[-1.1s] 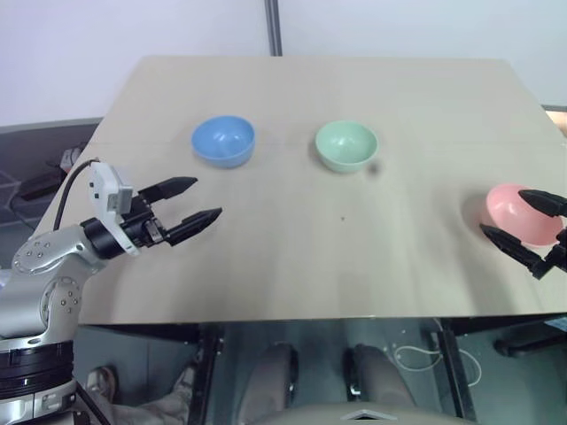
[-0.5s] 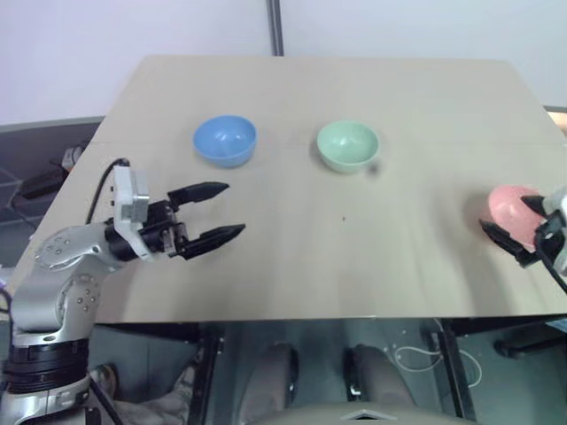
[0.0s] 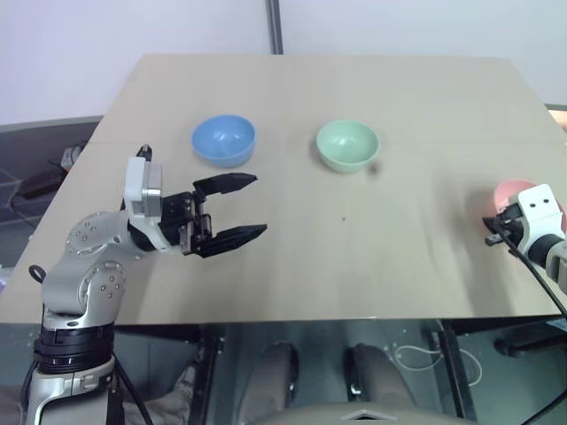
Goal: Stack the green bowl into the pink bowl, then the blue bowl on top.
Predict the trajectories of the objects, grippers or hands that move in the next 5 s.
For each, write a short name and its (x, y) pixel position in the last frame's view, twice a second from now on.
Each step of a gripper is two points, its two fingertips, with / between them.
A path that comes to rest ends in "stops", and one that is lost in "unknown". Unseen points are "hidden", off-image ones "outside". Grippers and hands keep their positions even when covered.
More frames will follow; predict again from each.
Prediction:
pink bowl: (526, 211) (440, 188) (369, 198) stops
green bowl: (347, 146) (347, 146) (347, 146) (348, 146) (352, 145) (352, 134) (358, 137) (375, 199) (365, 194) (373, 195) (373, 195)
blue bowl: (224, 141) (224, 141) (224, 141) (224, 141) (224, 141) (224, 141) (224, 141) (224, 141) (228, 140) (234, 139) (259, 126)
left gripper: (258, 177)/(268, 226) (243, 173)/(258, 216) (237, 168)/(257, 207) (261, 147)/(279, 183) (333, 133)/(318, 164) (341, 137)/(330, 156) (344, 154)/(337, 164) (329, 173)/(314, 199) (232, 131)/(225, 160) (233, 144)/(229, 159) (258, 144)/(256, 152)
right gripper: (482, 219)/(501, 211) (405, 211)/(423, 203) (339, 228)/(358, 203) (346, 187)/(375, 156) (391, 207)/(428, 177) (411, 223)/(450, 193) (421, 223)/(462, 192) (427, 225)/(469, 193) (399, 224)/(436, 186) (391, 221)/(425, 182) (391, 219)/(425, 179)

